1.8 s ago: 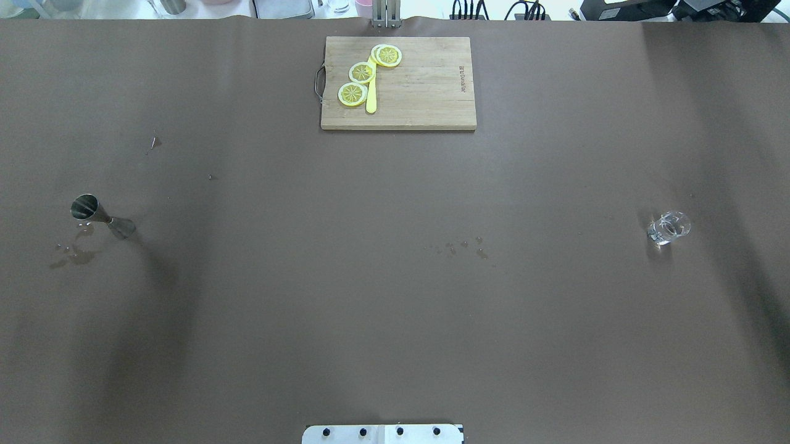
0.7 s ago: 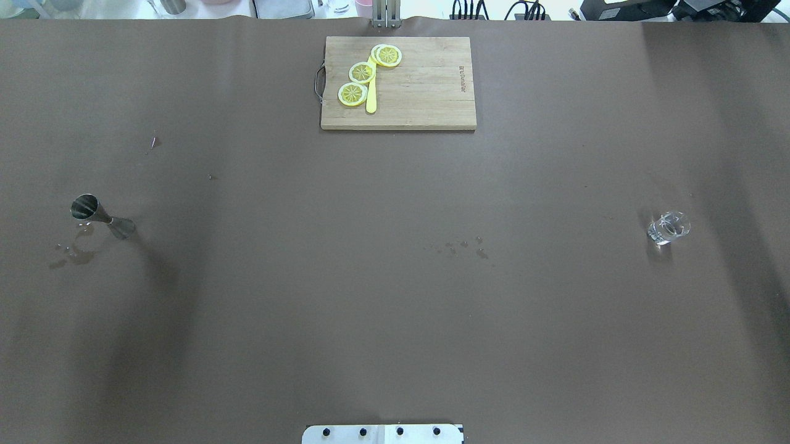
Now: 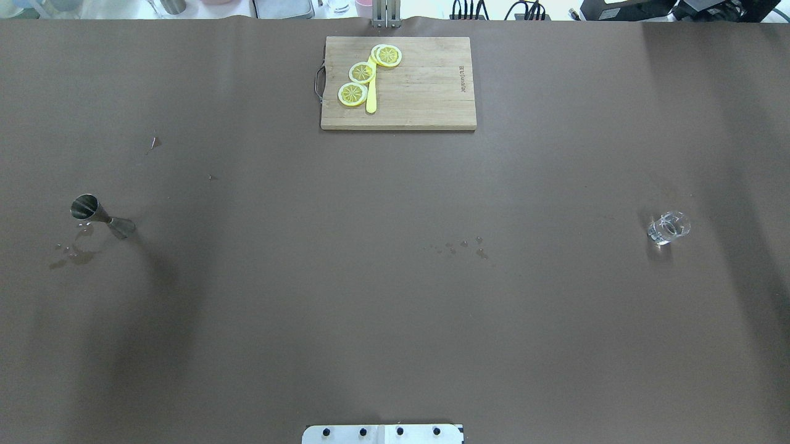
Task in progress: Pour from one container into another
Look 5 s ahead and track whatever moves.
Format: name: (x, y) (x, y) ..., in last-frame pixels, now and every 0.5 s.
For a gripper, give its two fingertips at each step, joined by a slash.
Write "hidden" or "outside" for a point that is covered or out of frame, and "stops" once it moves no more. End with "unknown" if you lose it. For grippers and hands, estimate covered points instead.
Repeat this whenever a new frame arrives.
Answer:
robot's left gripper: outside outside outside outside outside outside/(6, 65) outside/(37, 63) outside/(59, 77) (27, 138)/(83, 125) (42, 183)/(93, 171) (51, 199)/(100, 188)
robot's right gripper: outside outside outside outside outside outside outside (773, 239)/outside (743, 233)/(769, 200) (724, 237)/(747, 202) (694, 240)/(715, 208)

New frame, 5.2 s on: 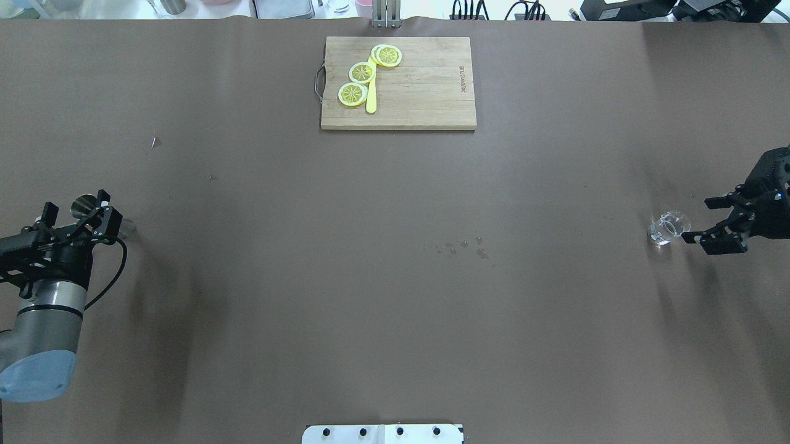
steel jigger: (102, 216) (102, 216) (102, 216) (102, 216) (101, 217) (100, 215) (104, 206) (122, 195) (155, 195) (197, 200) (246, 186)
small clear glass cup: (669, 228) (669, 228) (669, 228) (669, 228) (669, 228) (669, 228) (669, 228) (669, 228) (664, 231) (668, 229) (651, 216)
robot's left gripper: (54, 201)/(104, 191) (70, 206)/(119, 196) (80, 208)/(126, 199) (81, 209)/(124, 200) (100, 202)/(112, 200) (103, 202)/(114, 200) (108, 193)/(119, 190) (127, 183)/(138, 181) (160, 188)/(172, 190) (201, 195)/(212, 200) (254, 182)/(263, 191)
robot's right gripper: (685, 237)/(706, 206) (683, 241)/(703, 209) (676, 241)/(696, 210) (663, 243)/(682, 211) (663, 243)/(682, 210) (659, 241)/(677, 210) (652, 245)/(669, 213) (647, 245)/(661, 219) (647, 243)/(655, 225) (650, 241)/(659, 223) (640, 235)/(646, 216)

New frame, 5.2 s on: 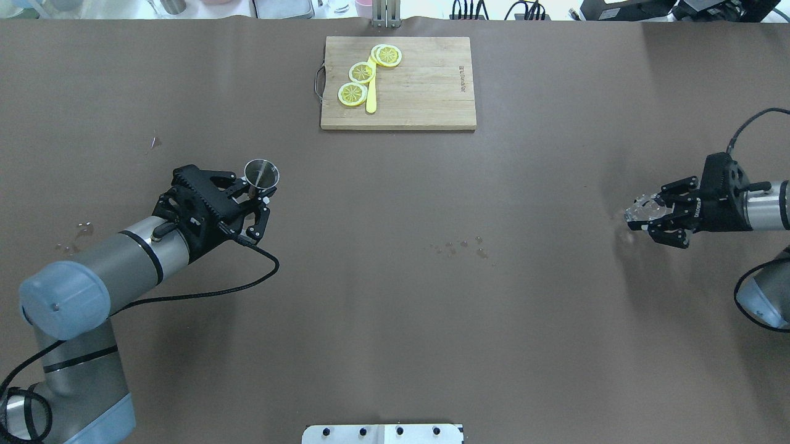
steel jigger: (264, 181) (316, 172) (368, 162) (406, 180) (428, 195) (436, 201) (442, 206) stops
small clear glass cup: (644, 211) (591, 183) (538, 154) (518, 154) (509, 162) (505, 173) (502, 184) (498, 191) (492, 196) (480, 195) (473, 193)
robot's left gripper: (272, 177)/(280, 186) (324, 157)/(329, 168) (374, 163)/(376, 173) (420, 189)/(421, 200) (446, 209)/(447, 220) stops
robot's right gripper: (622, 221)/(627, 202) (575, 197)/(580, 177) (522, 177)/(527, 157) (500, 177)/(503, 155) (492, 191)/(494, 169) (493, 201)/(493, 178) (495, 212)/(495, 188) (495, 227)/(496, 203) (488, 229)/(489, 205) (480, 224)/(482, 201) (477, 223)/(480, 200)

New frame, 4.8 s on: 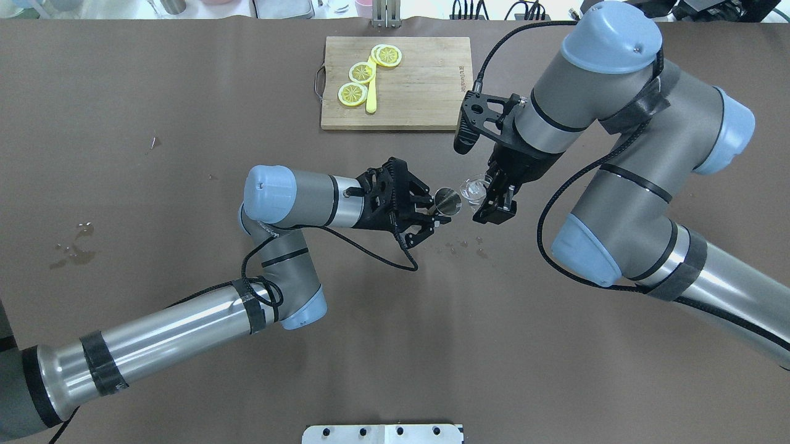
steel jigger: (444, 206) (444, 206) (444, 206) (444, 206) (445, 204) (448, 203) (450, 204) (449, 204) (448, 203) (446, 201) (429, 189)
small clear glass cup: (475, 192) (471, 195) (468, 198) (467, 200) (465, 203) (465, 203) (467, 203) (479, 192) (495, 175) (511, 159) (557, 153)
robot's left gripper: (449, 210)/(450, 220) (450, 209)/(451, 220) (450, 209)/(451, 220) (450, 209)/(451, 220) (452, 208)/(453, 219) (454, 207)/(456, 218) (457, 209)/(458, 220) (457, 209)/(458, 220) (457, 209)/(459, 220) (455, 207)/(456, 218) (438, 192)/(440, 203)
robot's right gripper: (478, 222)/(481, 199) (475, 226)/(478, 202) (476, 229)/(480, 205) (475, 229)/(478, 205) (473, 230)/(476, 206) (476, 230)/(479, 206) (478, 231)/(482, 206) (480, 228)/(483, 203) (466, 209)/(470, 183) (496, 189)/(500, 163) (546, 184)/(550, 159)

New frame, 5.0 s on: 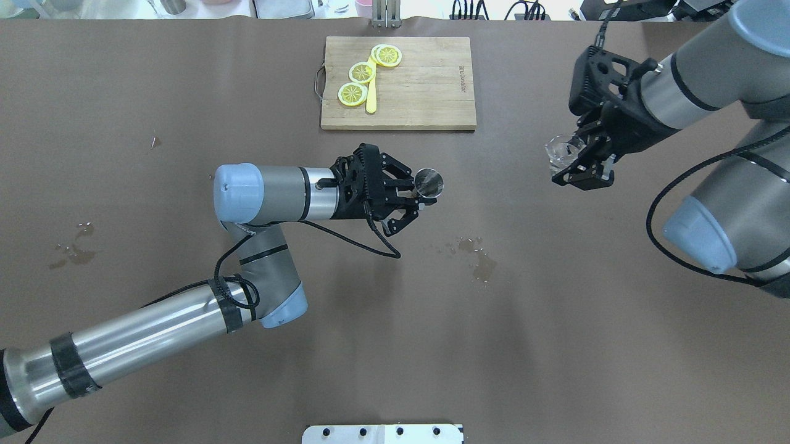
steel jigger: (427, 187) (407, 178) (340, 146) (297, 130) (252, 120) (206, 118) (182, 119) (160, 128) (147, 136) (134, 142) (129, 149)
small clear glass cup: (563, 153) (591, 149) (638, 144) (660, 167) (674, 181) (681, 186) (685, 190) (684, 201) stops
robot's left gripper: (435, 191)/(437, 202) (397, 174)/(400, 185) (352, 142)/(357, 153) (304, 120)/(312, 130) (241, 103)/(251, 110) (204, 98)/(216, 104) (181, 109)/(193, 112) (163, 117)/(175, 118) (151, 127)/(162, 125) (136, 133)/(147, 130) (129, 139)/(139, 136)
robot's right gripper: (553, 183)/(557, 158) (615, 167)/(622, 145) (619, 165)/(627, 146) (644, 185)/(651, 166) (665, 199)/(671, 181) (665, 201)/(672, 182) (669, 207)/(675, 189) (670, 213)/(676, 195) (669, 214)/(676, 196) (670, 218)/(679, 191) (677, 227)/(688, 192)

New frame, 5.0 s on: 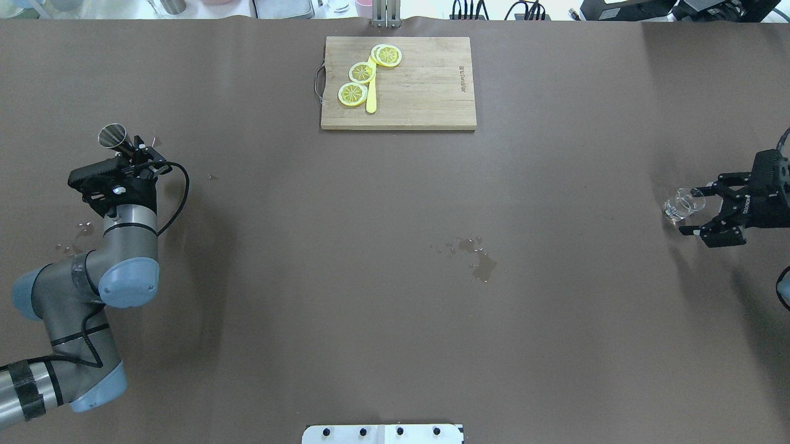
robot's left gripper: (129, 140)/(139, 137) (127, 143)/(138, 140) (126, 144)/(136, 141) (121, 146)/(142, 139) (110, 153)/(154, 139) (111, 151)/(155, 136) (96, 148)/(143, 133) (82, 144)/(133, 131) (83, 141)/(139, 132) (118, 164)/(174, 168) (145, 150)/(198, 173)
robot's right gripper: (679, 229)/(689, 194) (708, 236)/(716, 201) (770, 240)/(785, 212) outside outside outside outside stops

